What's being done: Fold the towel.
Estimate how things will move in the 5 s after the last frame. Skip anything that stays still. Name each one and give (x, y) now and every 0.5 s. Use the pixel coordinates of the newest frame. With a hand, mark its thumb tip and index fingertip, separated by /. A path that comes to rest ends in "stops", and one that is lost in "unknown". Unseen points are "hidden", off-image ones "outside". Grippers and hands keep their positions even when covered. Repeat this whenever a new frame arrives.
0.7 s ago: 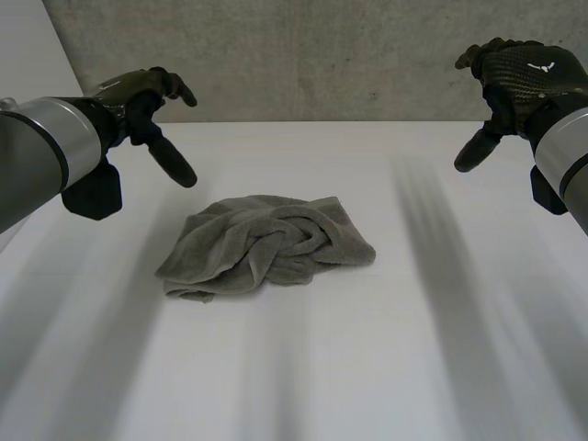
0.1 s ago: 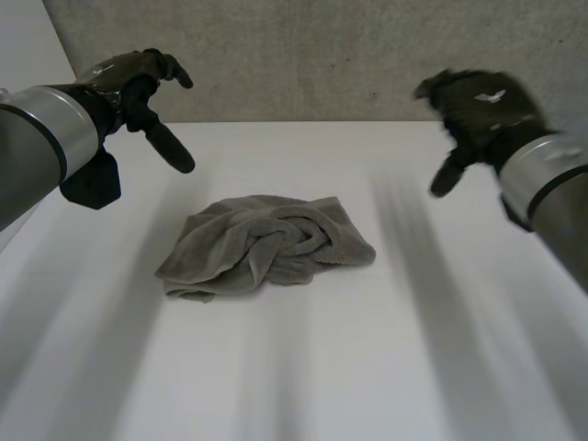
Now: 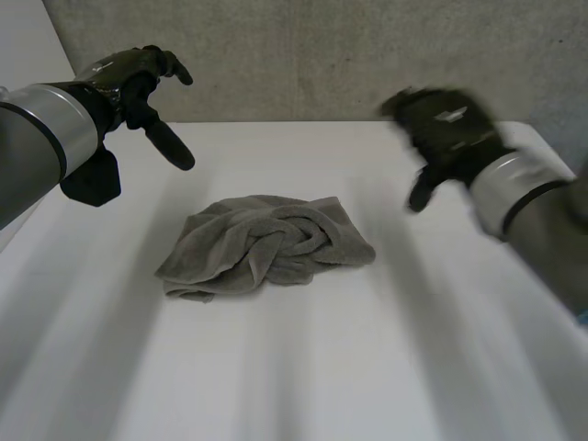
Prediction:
gray towel: (263, 243) (277, 237) (292, 231) (297, 230) (299, 230) (300, 230) (303, 225) (298, 272) (299, 288) (307, 268) (276, 148)
left robot hand: (187, 164)/(189, 82) (195, 175)/(198, 96) (202, 186)/(207, 110) (220, 227)/(227, 156) (241, 276)/(250, 210) (244, 262)/(253, 232) (208, 183)/(216, 165) (202, 233)/(214, 217) (199, 255)/(211, 237) (192, 214)/(204, 198) (146, 116)/(164, 97)
right robot hand: (414, 207)/(382, 110) (413, 200)/(392, 141) (411, 194)/(401, 172) (393, 215)/(380, 194) (370, 243)/(351, 214) (360, 232)/(344, 210) (363, 197)/(345, 169) (362, 291)/(340, 262) (377, 281)/(346, 253) (378, 203)/(353, 173) (401, 122)/(384, 90)

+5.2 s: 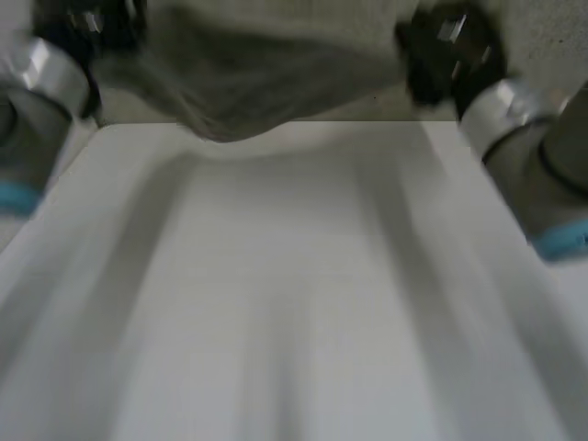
gray towel: (253, 76) (274, 173) (287, 232) (286, 233) (287, 231) (294, 214) (301, 197) (303, 212) (302, 249) (302, 243) (302, 239)
left robot hand: (116, 66)/(139, 45) (143, 184)/(155, 167) (157, 255)/(162, 239) (149, 253)/(154, 236) (140, 244)/(145, 226) (122, 204)/(128, 186) (104, 164)/(111, 145) (106, 163)/(114, 146) (121, 189)/(130, 174) (150, 186)/(157, 171) (167, 185)/(174, 169)
right robot hand: (419, 94)/(403, 61) (410, 223)/(392, 193) (402, 300)/(382, 273) (396, 297)/(373, 273) (399, 285)/(375, 264) (440, 237)/(416, 215) (480, 188)/(458, 166) (485, 186)/(463, 167) (468, 214)/(446, 200) (457, 211)/(439, 192) (450, 209)/(435, 187)

